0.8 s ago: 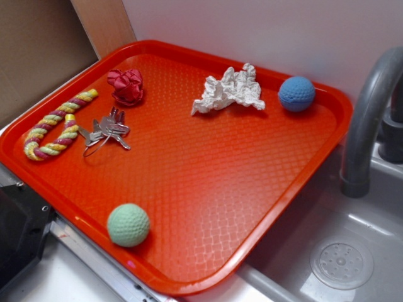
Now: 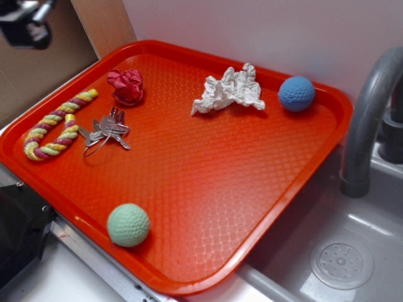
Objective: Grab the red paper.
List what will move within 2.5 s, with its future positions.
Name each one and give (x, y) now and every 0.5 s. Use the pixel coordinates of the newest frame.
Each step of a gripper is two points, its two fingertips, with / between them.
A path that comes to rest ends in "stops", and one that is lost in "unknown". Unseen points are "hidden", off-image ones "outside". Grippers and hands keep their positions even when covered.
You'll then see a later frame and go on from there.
black robot gripper: (0, 63)/(18, 47) (51, 62)/(86, 51) (89, 75)/(125, 67) (115, 93)/(149, 87) (115, 98)/(146, 95) (110, 100)/(139, 99)

